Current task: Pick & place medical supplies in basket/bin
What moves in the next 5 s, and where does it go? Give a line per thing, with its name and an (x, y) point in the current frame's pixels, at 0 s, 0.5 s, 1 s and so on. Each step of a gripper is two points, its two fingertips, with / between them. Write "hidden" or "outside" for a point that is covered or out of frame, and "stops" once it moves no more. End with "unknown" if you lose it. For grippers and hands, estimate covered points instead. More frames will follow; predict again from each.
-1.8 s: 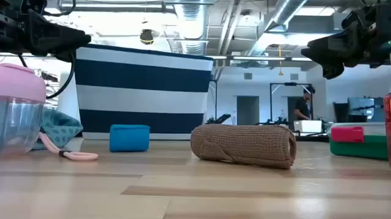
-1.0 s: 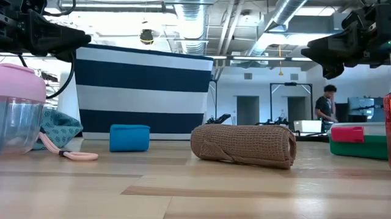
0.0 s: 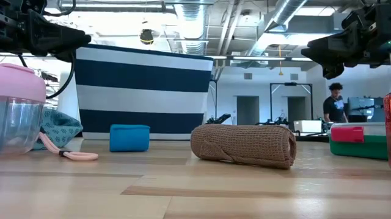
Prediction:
robot's left gripper: (90, 38)/(86, 35) (90, 38)/(86, 35) (90, 38)/(86, 35) (92, 39)/(88, 39) (85, 31)/(79, 26) outside (87, 8)/outside (94, 26)/(90, 20) (94, 23)/(87, 12) outside (147, 16)/(144, 8)
robot's right gripper: (306, 47)/(301, 53) (306, 47)/(301, 53) (306, 47)/(301, 53) (306, 47)/(301, 53) (306, 47)/(301, 53) (306, 47)/(301, 54) (306, 48)/(301, 54) (306, 56)/(301, 60) (314, 12)/(308, 20) (312, 15)/(305, 25) (308, 7)/(303, 18)

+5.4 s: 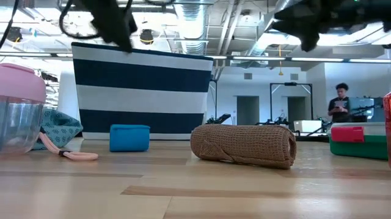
clear container with pink lid and strap: (21, 111) (21, 111) (23, 111) (45, 110) (71, 110) (98, 109) hidden hidden hidden hidden hidden
robot's left gripper: (132, 48)/(126, 36) (80, 144)/(62, 146) (91, 145)/(77, 150) (101, 159)/(94, 162) (135, 139)/(135, 139) (183, 1)/(183, 1) outside outside (147, 51)/(147, 51) (153, 68)/(154, 70) (151, 38)/(152, 42)
robot's right gripper: (272, 17)/(270, 25) (243, 25)/(243, 32) (238, 33)/(238, 39) (239, 32)/(239, 39) (239, 33)/(239, 39) (239, 33)/(239, 39) (239, 33)/(239, 40) (239, 34)/(239, 40) (239, 34)/(239, 40) (240, 34)/(240, 41) (229, 51)/(230, 57)

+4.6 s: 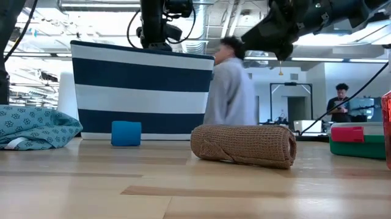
blue bandage roll: (126, 133) (126, 133) (126, 133) (126, 133) (130, 133) (148, 91) hidden (180, 57) hidden hidden hidden
robot's left gripper: (153, 67)/(155, 70) (150, 30)/(152, 35) (142, 3)/(145, 7) outside outside outside stops
robot's right gripper: (242, 40)/(242, 47) (220, 55)/(222, 62) (153, 68)/(158, 74) (108, 110)/(116, 109) (122, 134)/(128, 132) (133, 117)/(135, 116) outside (178, 33)/(179, 36) (167, 55)/(173, 58) (172, 28)/(176, 31) (235, 22)/(235, 27)

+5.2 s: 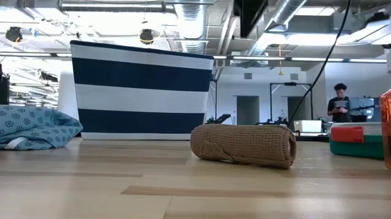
brown elastic bandage roll: (244, 146) (244, 146) (237, 145) (231, 82) (212, 66) (193, 51) hidden hidden hidden hidden hidden
small white roll: hidden hidden hidden hidden hidden hidden hidden hidden hidden (120, 19) (155, 10)
robot's left gripper: outside outside outside outside outside (80, 5)/(83, 0) (33, 45)/(34, 37) outside outside (73, 57)/(75, 56) (157, 16)/(158, 16)
robot's right gripper: (245, 28)/(243, 39) (231, 85)/(236, 94) (220, 160)/(228, 162) (222, 89)/(222, 93) outside (180, 33)/(181, 35) (173, 48)/(177, 50) (170, 5)/(174, 9) outside outside outside

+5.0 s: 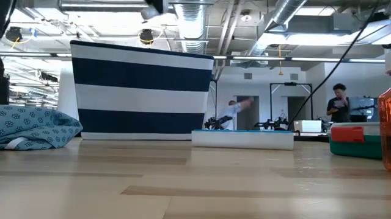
orange bottle with white cap: (385, 120) (385, 120) (385, 120) (385, 120) (385, 120) (385, 120) (385, 120) (385, 120) (384, 119) (374, 97) hidden
robot's left gripper: (157, 16)/(158, 16) (142, 67)/(145, 68) (147, 78)/(149, 80) (148, 77)/(151, 80) (172, 39)/(176, 40) (183, 12)/(187, 11) outside outside outside outside (110, 73)/(122, 74)
robot's right gripper: outside outside (258, 7)/(258, 12) outside outside outside outside outside/(374, 62) outside/(368, 76) (381, 44)/(354, 55) outside

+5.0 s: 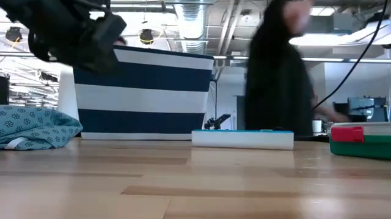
flat white box with blue top: (243, 139) (243, 139) (243, 139) (243, 139) (243, 139) (243, 139) (243, 139) (243, 139) (230, 141) (221, 142) (221, 142)
robot's left gripper: (110, 73)/(122, 74) (116, 89)/(128, 92) (110, 97)/(123, 100) (110, 100)/(123, 102) (113, 101)/(127, 103) (125, 91)/(131, 92) (133, 84)/(133, 84) (138, 88)/(138, 88) (141, 88)/(141, 88) (148, 89)/(148, 89) (186, 108)/(186, 108)
robot's right gripper: outside (184, 21)/(188, 25) (163, 54)/(170, 57) (168, 30)/(175, 35) outside/(217, 3) (249, 39)/(247, 44) (247, 105)/(247, 105) (236, 130)/(236, 130) (228, 138)/(228, 138) (219, 101)/(219, 101) (275, 122)/(275, 122)

